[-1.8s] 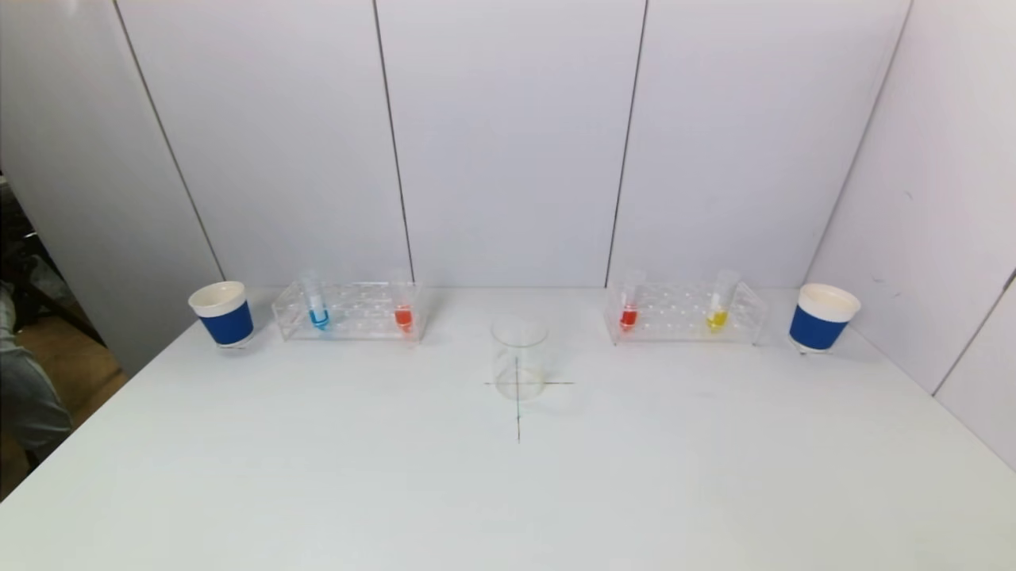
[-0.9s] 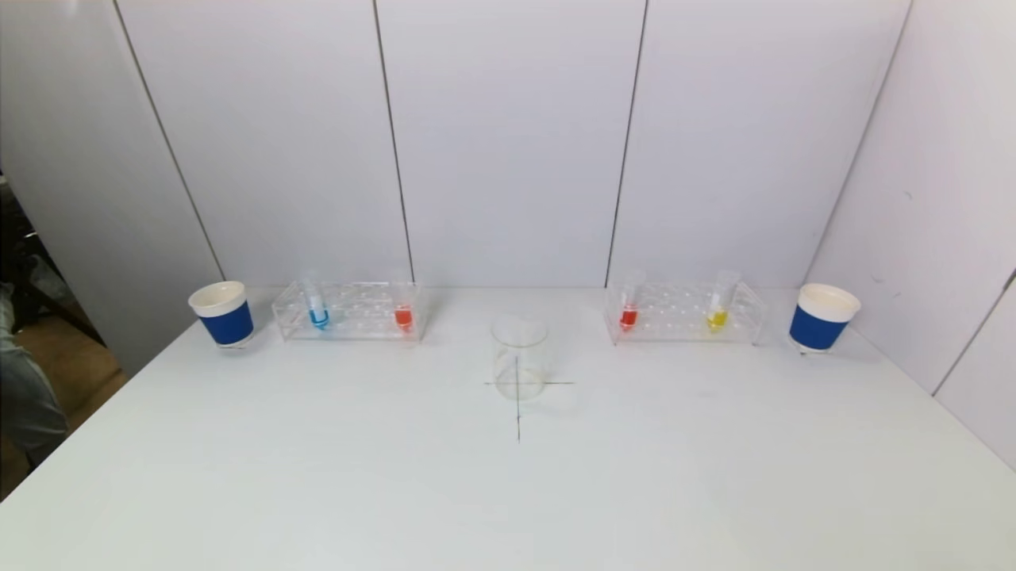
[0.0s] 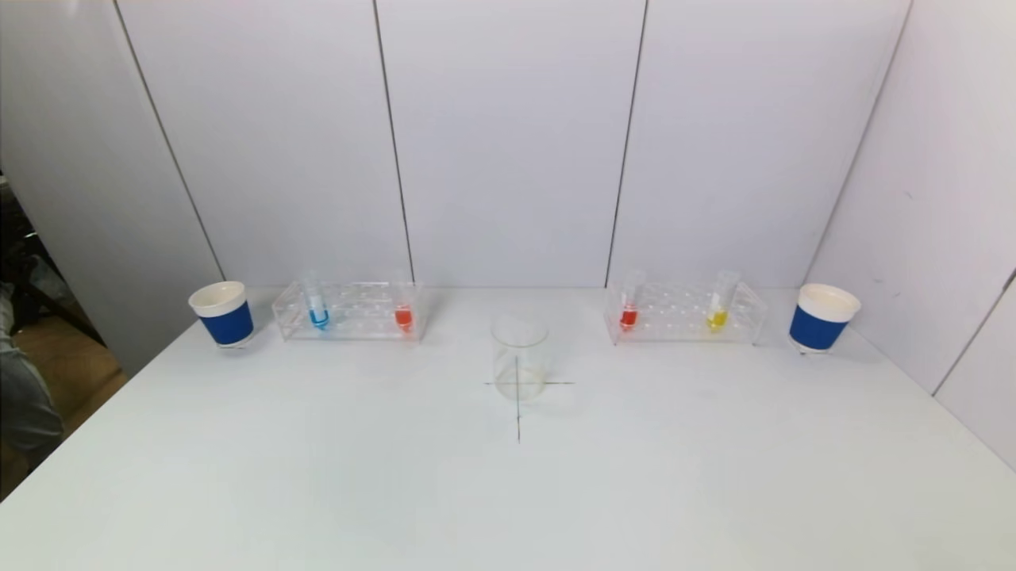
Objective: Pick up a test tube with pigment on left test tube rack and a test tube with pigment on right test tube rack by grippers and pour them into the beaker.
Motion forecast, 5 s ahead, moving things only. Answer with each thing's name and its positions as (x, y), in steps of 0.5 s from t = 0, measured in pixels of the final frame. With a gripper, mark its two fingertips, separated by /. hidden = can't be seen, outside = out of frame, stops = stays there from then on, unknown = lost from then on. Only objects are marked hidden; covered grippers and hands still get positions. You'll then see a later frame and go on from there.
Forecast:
robot's left gripper: outside (16, 237)/(138, 253) (171, 246)/(265, 262) (258, 254)/(340, 265) (303, 267)/(375, 272) (325, 277)/(392, 280) (343, 280)/(406, 283) (353, 282)/(413, 285) (357, 277)/(416, 280) stops

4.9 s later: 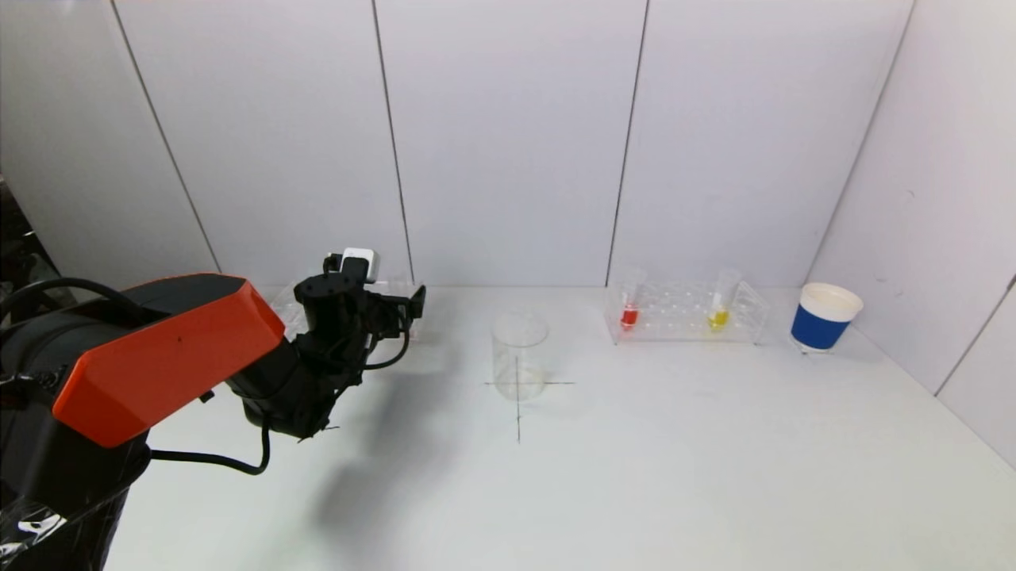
robot's left gripper: (359, 278)/(417, 281) (362, 277)/(419, 280) (365, 277)/(422, 281) (366, 276)/(423, 280) (368, 275)/(424, 279) (369, 273)/(425, 277) (370, 273)/(424, 277) (389, 274)/(406, 275) (391, 274)/(404, 275) (390, 272)/(403, 273) (386, 257)/(400, 258)

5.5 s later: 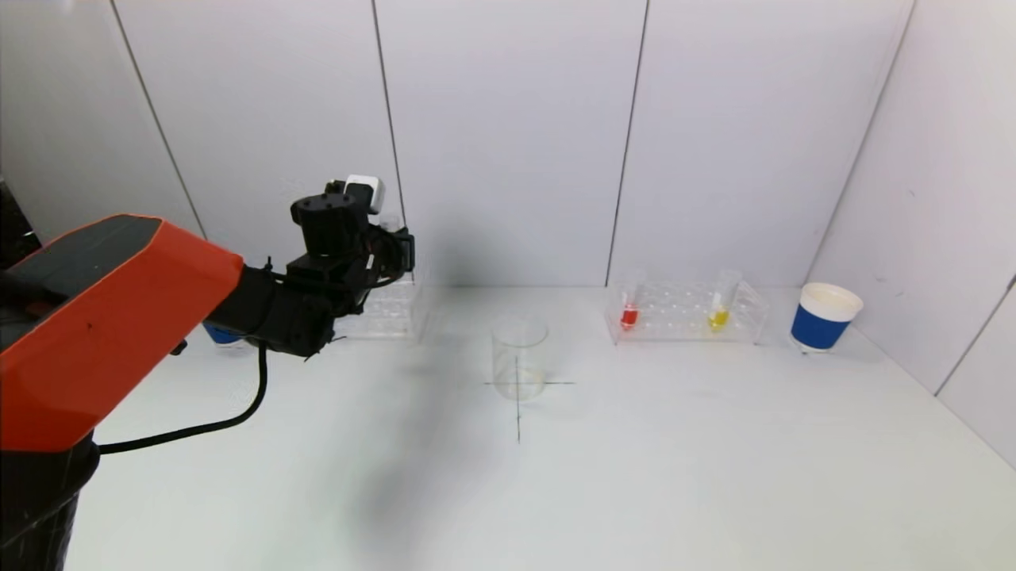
test tube with orange-red pigment: (395, 251) (418, 223) (448, 206) (479, 224) (495, 251) (500, 262) (508, 262) (515, 273) (518, 271) stops
robot's left gripper: (384, 217)/(398, 218) (404, 184)/(419, 186) (449, 169)/(462, 173) (493, 189)/(502, 197) (510, 232)/(514, 246) (512, 244)/(514, 259) (519, 248)/(520, 263) (525, 255)/(525, 270) (532, 256)/(532, 270) stops

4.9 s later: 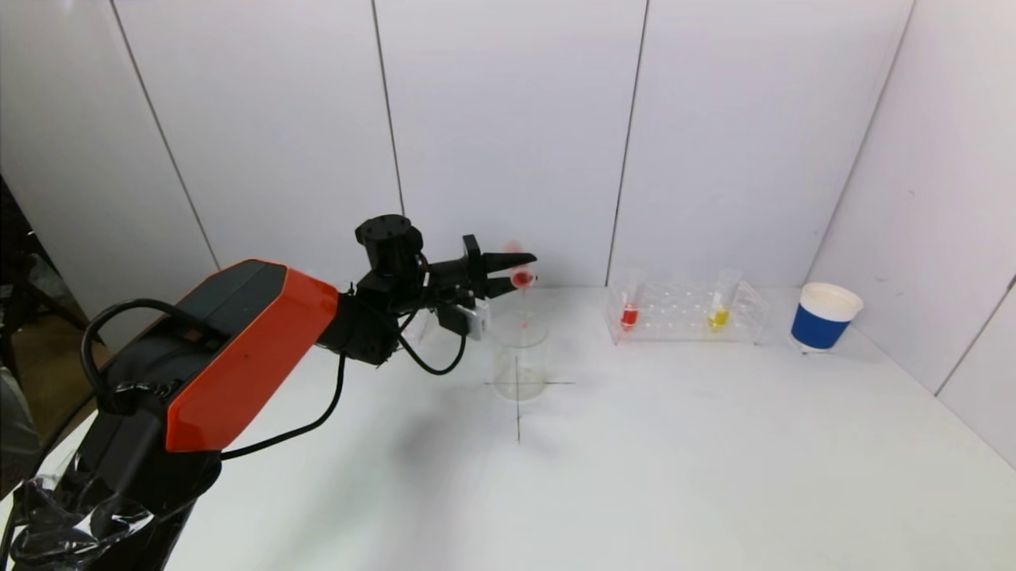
test tube with orange-red pigment: (518, 265) (519, 265) (520, 265) (521, 261) (521, 259) (513, 260) (474, 249) (435, 238) (351, 213) (274, 217) (243, 231)
robot's left gripper: (535, 252)/(535, 266) (535, 256)/(535, 269) (533, 256)/(534, 268) (534, 252)/(535, 265) (534, 251)/(535, 264) (530, 249)/(532, 262) (498, 205)/(507, 217) (434, 201)/(448, 205) (335, 174)/(351, 175) (252, 186)/(270, 185) (207, 207)/(225, 206)

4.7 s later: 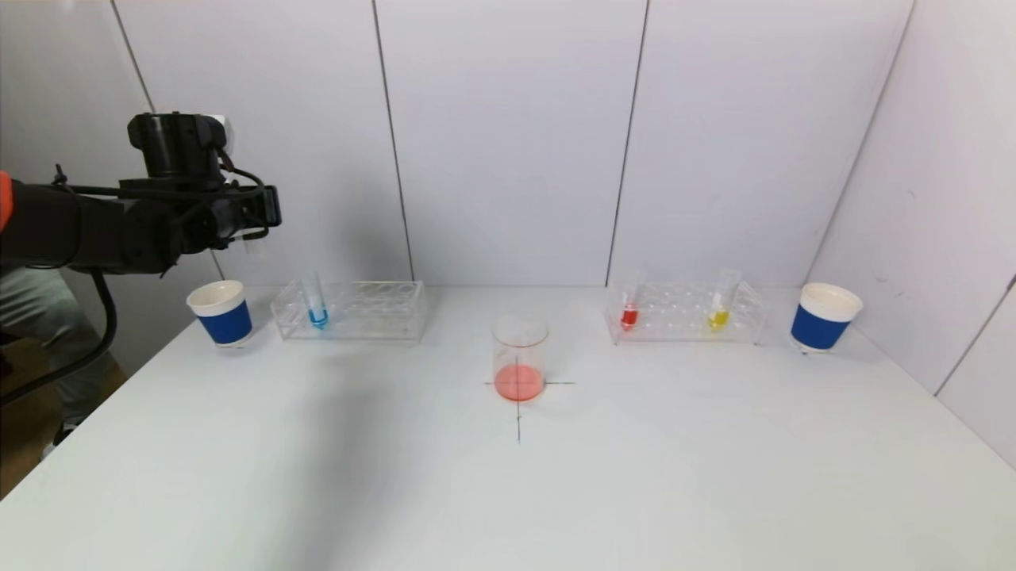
test tube with orange-red pigment: (251, 222) (239, 236) (228, 250) (220, 265) (222, 281) (222, 283) (222, 284) (221, 295) (218, 306) stops
robot's left gripper: (234, 192)/(251, 191) (201, 213)/(218, 211) (194, 221)/(211, 219) (201, 233)/(217, 231) (205, 249)/(221, 247) (205, 253)/(220, 251) (205, 255)/(221, 252) (189, 256)/(235, 250) (178, 255)/(244, 246) (197, 238)/(271, 232) (128, 216)/(227, 214)

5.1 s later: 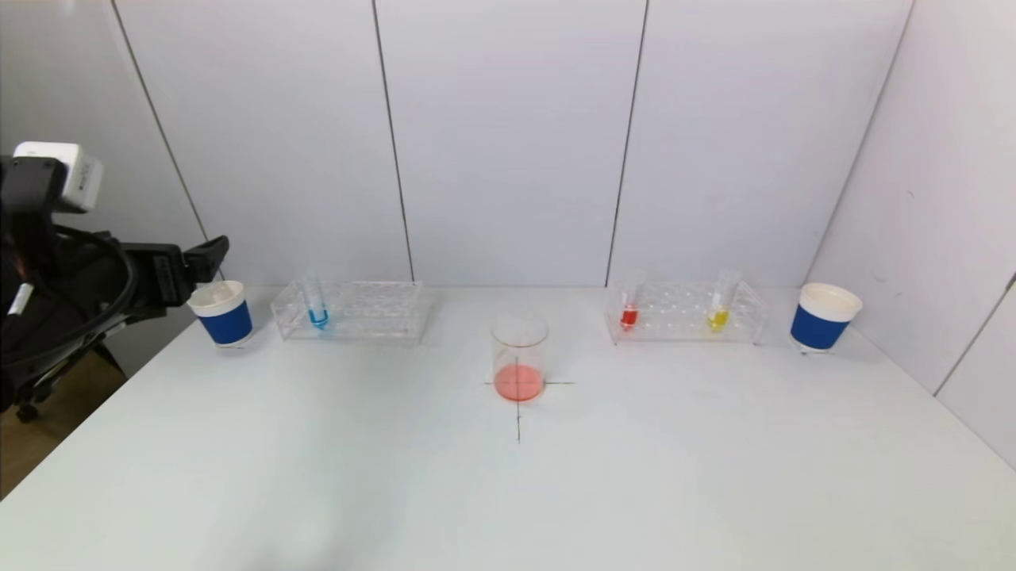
robot's left gripper: (100, 232)/(207, 232) outside/(133, 327) outside/(47, 485) outside outside outside stops
robot's right gripper: outside outside outside outside outside outside outside outside/(964, 452) outside (943, 253)/outside (795, 262)/(878, 265)

